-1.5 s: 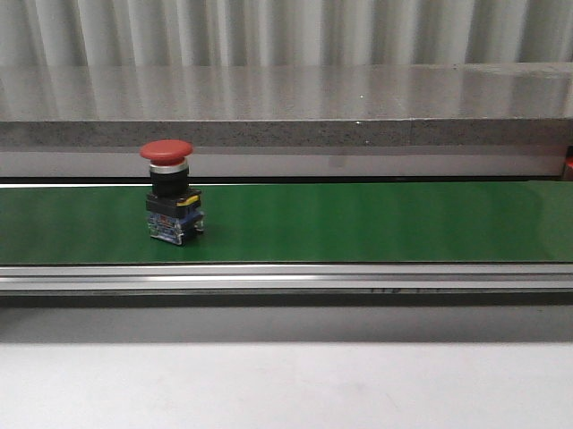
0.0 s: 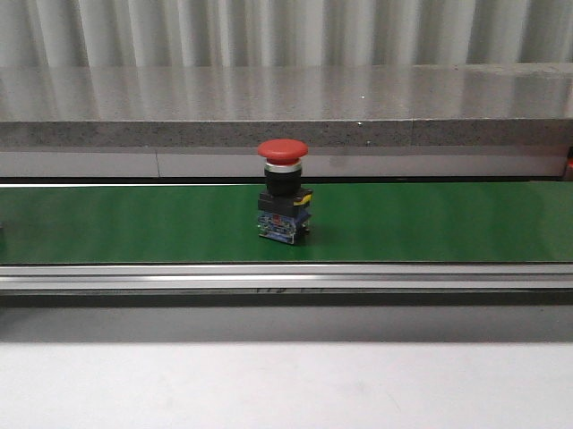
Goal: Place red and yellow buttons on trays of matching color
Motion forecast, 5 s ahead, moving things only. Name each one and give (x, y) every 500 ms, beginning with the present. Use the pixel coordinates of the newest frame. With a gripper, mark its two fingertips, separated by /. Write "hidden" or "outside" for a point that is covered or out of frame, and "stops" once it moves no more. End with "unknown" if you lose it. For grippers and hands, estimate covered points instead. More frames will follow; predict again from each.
red mushroom push button: (284, 190) (321, 190) (356, 190) (394, 190) (432, 189) (482, 163) (548, 97) hidden hidden hidden hidden
yellow mushroom push button: hidden (4, 191) (30, 189) (63, 189) (98, 189) (135, 188) (171, 188) (207, 188) (241, 188) (276, 187) (312, 187)
robot's right gripper: outside outside outside outside (524, 161)/outside (442, 168)/(497, 162) (503, 103)/(538, 102) outside outside outside outside

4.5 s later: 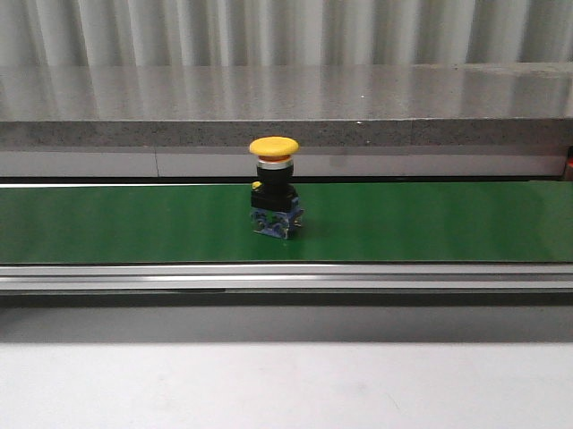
yellow mushroom push button: (276, 187) (312, 187) (346, 187) (382, 186) (419, 186) (457, 185) (494, 185) (550, 154) hidden hidden hidden
robot's right gripper: outside outside outside outside (544, 99)/outside (486, 153)/(540, 159) (463, 167)/(506, 170) (517, 139)/(548, 141) outside stops

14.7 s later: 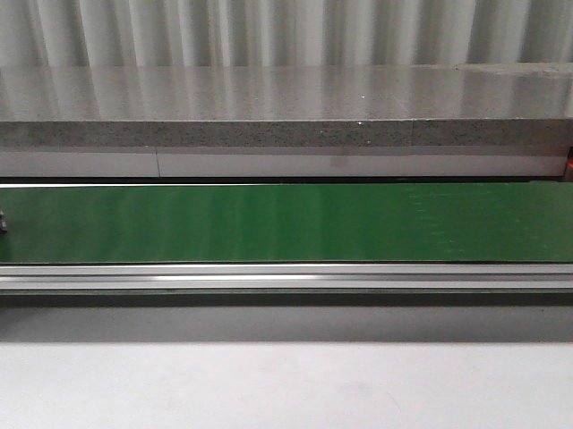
red mushroom push button: (0, 213) (6, 190) (39, 190) (75, 189) (114, 189) (152, 188) (190, 188) (227, 188) (262, 188) (297, 188) (333, 187)

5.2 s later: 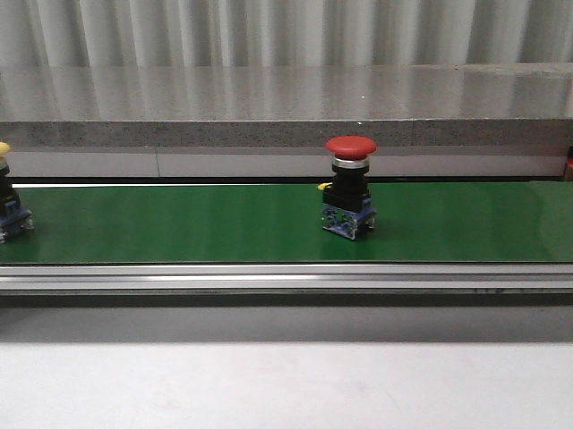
red mushroom push button: (349, 187) (389, 187) (425, 186) (460, 186) (497, 186) (530, 186) hidden hidden hidden hidden hidden
yellow mushroom push button: (4, 192) (32, 191) (66, 191) (100, 190) (135, 190) (171, 189) (208, 189) (244, 189) (279, 189) (315, 189) (351, 188)
robot's right gripper: outside outside outside outside (522, 164)/outside (500, 172)/(536, 169) outside outside outside outside outside

